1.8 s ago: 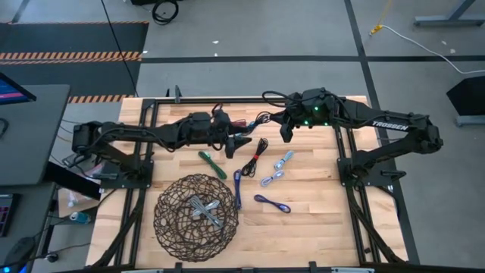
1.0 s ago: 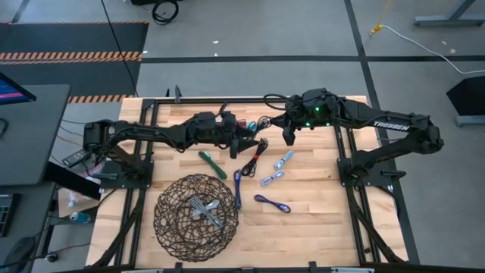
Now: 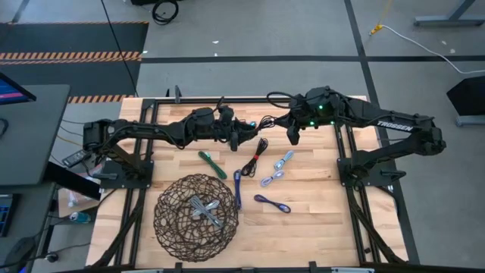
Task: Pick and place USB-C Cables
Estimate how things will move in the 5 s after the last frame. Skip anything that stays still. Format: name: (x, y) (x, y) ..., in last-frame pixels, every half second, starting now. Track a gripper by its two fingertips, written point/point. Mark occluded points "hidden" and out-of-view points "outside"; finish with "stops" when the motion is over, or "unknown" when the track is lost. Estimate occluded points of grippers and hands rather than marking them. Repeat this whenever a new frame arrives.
black coiled cable: (262, 127) (262, 134) (262, 141) (262, 148) (239, 177) (215, 201) (208, 218) (204, 223) (201, 224) stops
robot's left gripper: (256, 129)/(258, 134) (257, 133)/(257, 133) (257, 134)/(257, 134) (256, 158)/(256, 158) (233, 178)/(233, 179) (208, 210)/(209, 211) (194, 224)/(194, 225) (193, 233)/(193, 234) (196, 227)/(197, 232) (202, 224)/(204, 229) (214, 211)/(216, 216)
robot's right gripper: (274, 123)/(274, 122) (271, 122)/(271, 121) (269, 124)/(272, 116) (289, 108)/(291, 97) (292, 112)/(294, 101) (290, 112)/(292, 102) (289, 112)/(291, 102) (286, 114)/(288, 103) stops

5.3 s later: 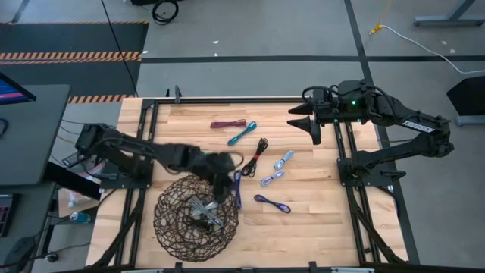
robot's left gripper: (236, 183)/(237, 188) (240, 132)/(243, 137) (241, 138)/(244, 145) (238, 128)/(242, 135) (212, 154)/(215, 162) (210, 156)/(209, 165) (209, 156)/(207, 164) (207, 155)/(206, 163) (209, 156)/(210, 164) (207, 158)/(204, 166) (207, 150)/(205, 156)
robot's right gripper: (287, 123)/(289, 113) (287, 122)/(288, 112) (292, 111)/(290, 99) (298, 111)/(296, 99) (298, 111)/(296, 99) (299, 112)/(296, 100) (299, 113)/(296, 102) (300, 116)/(296, 104) stops

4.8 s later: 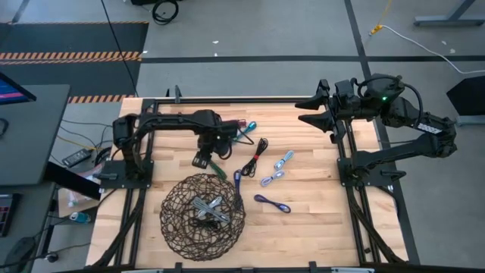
green coiled cable: (212, 165) (212, 165) (212, 165) (212, 165) (214, 165) (214, 165) (217, 162) (221, 157) (230, 148) (233, 158) (227, 192)
robot's left gripper: (207, 153)/(205, 160) (208, 147)/(206, 155) (197, 154)/(196, 165) (205, 151)/(204, 161) (216, 154)/(211, 163) (214, 153)/(210, 161) (214, 153)/(210, 160) (212, 154)/(212, 155) (223, 137)/(223, 138) (218, 164)/(218, 164) (208, 199)/(208, 199)

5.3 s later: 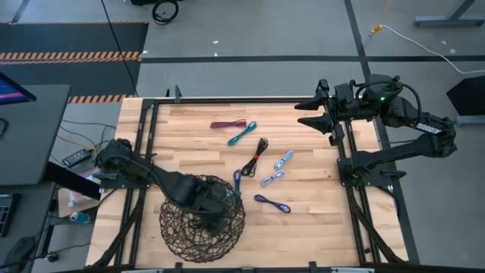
green coiled cable: (220, 207) (212, 217) (217, 221) (218, 220) (215, 221) (211, 223) stops
robot's left gripper: (210, 212)/(210, 212) (200, 220)/(200, 220) (206, 226)/(206, 226) (206, 223)/(206, 224) (207, 221)/(207, 223) (211, 211)/(211, 213) (224, 172)/(225, 173) (223, 152)/(225, 153) (213, 146)/(215, 148) (205, 132)/(206, 134) (189, 123)/(191, 125)
robot's right gripper: (298, 120)/(295, 107) (298, 121)/(295, 109) (297, 120)/(294, 108) (297, 120)/(294, 107) (297, 120)/(294, 108) (297, 120)/(294, 108) (295, 124)/(294, 113) (308, 147)/(309, 139) (292, 165)/(295, 157) (287, 186)/(288, 182) (280, 192)/(283, 185)

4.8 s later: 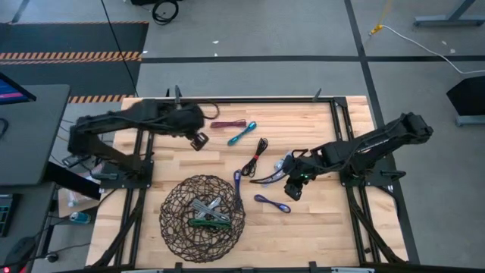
navy blue coiled cable: (272, 203) (272, 203) (272, 203) (271, 203) (264, 189) (244, 183) (228, 190) (219, 199) (217, 206) (217, 213) (216, 217)
robot's left gripper: (196, 126)/(198, 127) (182, 120)/(184, 121) stops
robot's right gripper: (285, 188)/(287, 183) (277, 203)/(280, 195) (278, 212)/(280, 202) (278, 206)/(280, 203) (276, 193)/(277, 192) (253, 188)/(253, 187) (229, 196)/(229, 195) (224, 203)/(224, 202) (224, 205)/(223, 203) (234, 208)/(231, 202) (234, 190)/(234, 182)

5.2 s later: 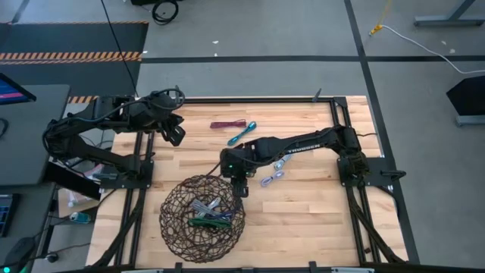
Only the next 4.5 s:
black coiled cable: (205, 224) (205, 224) (205, 224) (204, 223) (225, 233) (239, 233) (247, 214) (249, 217) stops
green coiled cable: (209, 224) (209, 223) (209, 222) (209, 221) (230, 231) (244, 232) (251, 212) (253, 217) stops
navy blue coiled cable: (216, 217) (216, 216) (216, 216) (216, 215) (233, 221) (244, 222) (251, 205) (253, 208) (251, 211) (250, 212)
dark blue coiled cable: (237, 190) (237, 190) (237, 190) (237, 190) hidden hidden (246, 183) stops
dark woven wire basket: (202, 218) (202, 218) (202, 218) (202, 217) (219, 227) (233, 228) (239, 212) (242, 217) stops
robot's right gripper: (231, 184)/(232, 176) (226, 186)/(227, 179) (227, 187)/(229, 177) (226, 187)/(227, 179) (228, 189)/(228, 188) (240, 189)/(240, 189) (249, 168)/(249, 168) (250, 176)/(250, 176) (246, 180)/(246, 175) (249, 166)/(250, 159)

